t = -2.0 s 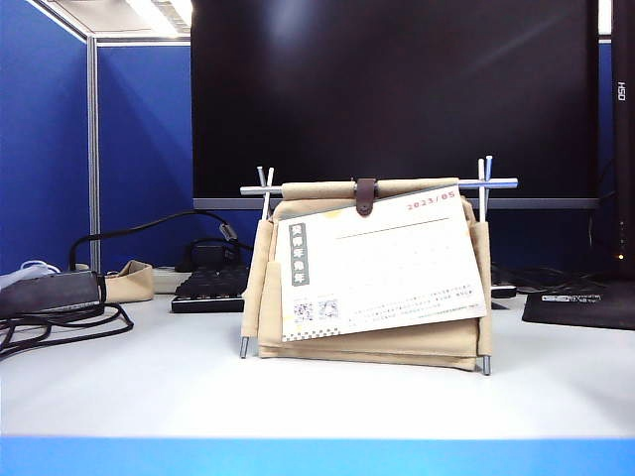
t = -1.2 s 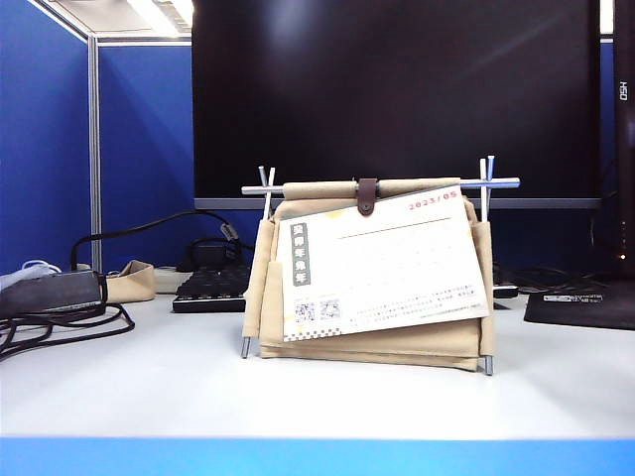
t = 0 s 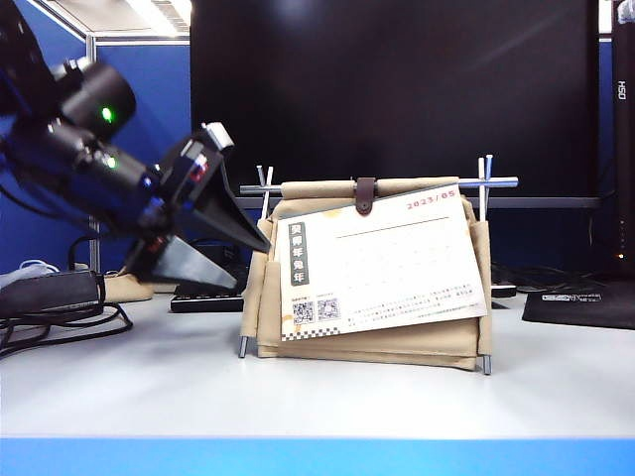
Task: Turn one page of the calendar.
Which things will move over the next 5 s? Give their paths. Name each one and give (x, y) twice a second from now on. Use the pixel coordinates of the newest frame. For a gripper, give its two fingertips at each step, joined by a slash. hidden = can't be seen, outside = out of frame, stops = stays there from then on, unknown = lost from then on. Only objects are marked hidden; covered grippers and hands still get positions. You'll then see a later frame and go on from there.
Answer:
beige fabric calendar stand: (369, 274) (393, 272) (399, 273) (399, 273) (399, 273) (399, 273) (394, 274) (392, 275) (391, 276) (400, 276) (400, 276)
white May calendar page: (378, 265) (398, 264) (403, 266) (403, 266) (403, 266) (403, 266) (399, 267) (397, 267) (395, 266) (405, 267) (405, 267)
robot's left gripper: (244, 284)/(278, 253) (313, 270)/(315, 267) (314, 278)/(316, 275) (313, 279)/(316, 276) stops
robot's right gripper: outside/(629, 4) (585, 25)/(604, 46) (529, 102)/(545, 123) (518, 114)/(543, 152) (499, 183)/(521, 219) (494, 211)/(518, 243) (475, 228)/(499, 259) (441, 259)/(466, 285) (445, 254)/(467, 286) (495, 222)/(539, 255) (502, 147)/(538, 199)

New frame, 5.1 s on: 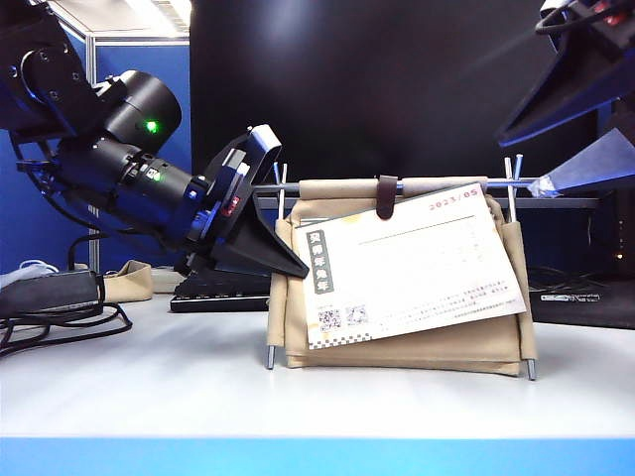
robot's left gripper: (310, 281)/(313, 279) (311, 280)/(314, 278) (311, 280)/(314, 278) (311, 280)/(313, 278) (311, 280)/(314, 277) (313, 277)/(316, 275) (320, 277)/(322, 275) stops
robot's right gripper: (498, 133)/(532, 190) (460, 183)/(494, 227) (466, 215)/(502, 249) (465, 213)/(501, 245) (465, 204)/(503, 229) (452, 216)/(489, 252) (436, 232)/(470, 272) (469, 156)/(507, 182) (469, 205)/(508, 230) (459, 229)/(498, 253) (444, 245)/(479, 278)

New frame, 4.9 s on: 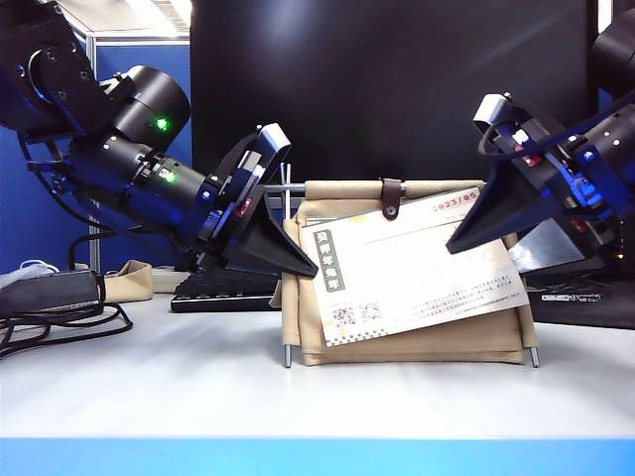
white May calendar page: (412, 266) (408, 253) (406, 249) (413, 241) (418, 232) (418, 226) (413, 185) (422, 137) (408, 129) (414, 268) (416, 268)
robot's left gripper: (322, 280)/(325, 277) (320, 280)/(323, 278) (319, 281)/(322, 278) (322, 281)/(325, 279) (319, 290)/(329, 281) (319, 292)/(321, 290) stops
robot's right gripper: (446, 248)/(482, 279) (434, 207)/(449, 245) (446, 233)/(448, 237) (448, 208)/(449, 211) (469, 203)/(470, 206) (467, 196)/(468, 199) (452, 133)/(453, 137) (462, 86)/(463, 89) (455, 14)/(464, 51) outside/(448, 37) (470, 169)/(491, 192)

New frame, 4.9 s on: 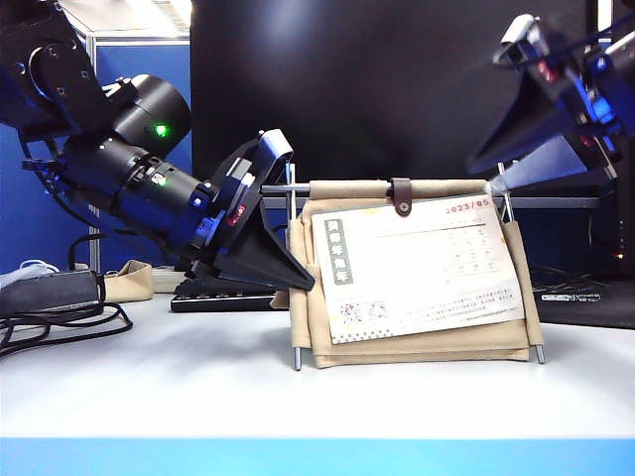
white May calendar page: (416, 268) (416, 268) (416, 268) (416, 268) (412, 264) (401, 251) (401, 249) (401, 247) (396, 224) (410, 174) (414, 146)
robot's right gripper: (467, 163)/(488, 188) (462, 203)/(482, 224) (467, 194)/(488, 212) (477, 207)/(501, 222) (461, 185)/(480, 206) (447, 225)/(463, 255) (452, 247)/(468, 280) (432, 265)/(444, 292) (426, 229)/(427, 233) (470, 155)/(470, 158) (468, 99)/(468, 102)

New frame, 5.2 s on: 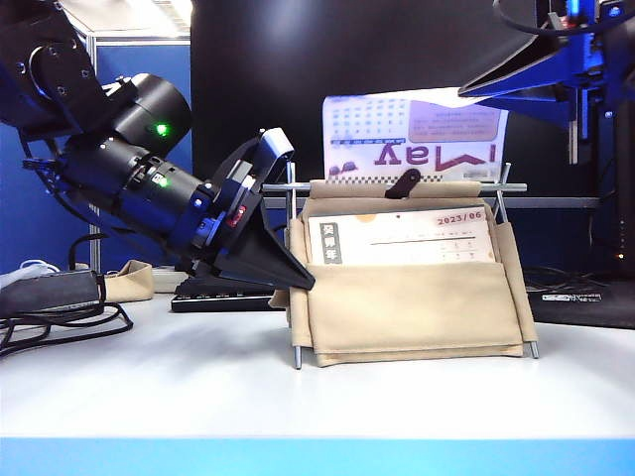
white May calendar page: (414, 137) (389, 122) (382, 131) (390, 144) hidden hidden hidden hidden hidden hidden hidden
robot's left gripper: (317, 293)/(320, 292) (317, 294)/(319, 293) (316, 297)/(318, 295) (316, 301)/(318, 299) (312, 305)/(314, 303) (242, 173)/(260, 162) outside (32, 99)/(33, 97) (16, 228)/(18, 227) outside/(2, 297) outside
robot's right gripper: (467, 95)/(468, 99) (445, 55)/(449, 69) (437, 118)/(445, 135) (433, 106)/(464, 154) (480, 21)/(510, 65) outside (603, 74)/(606, 76) outside outside outside outside

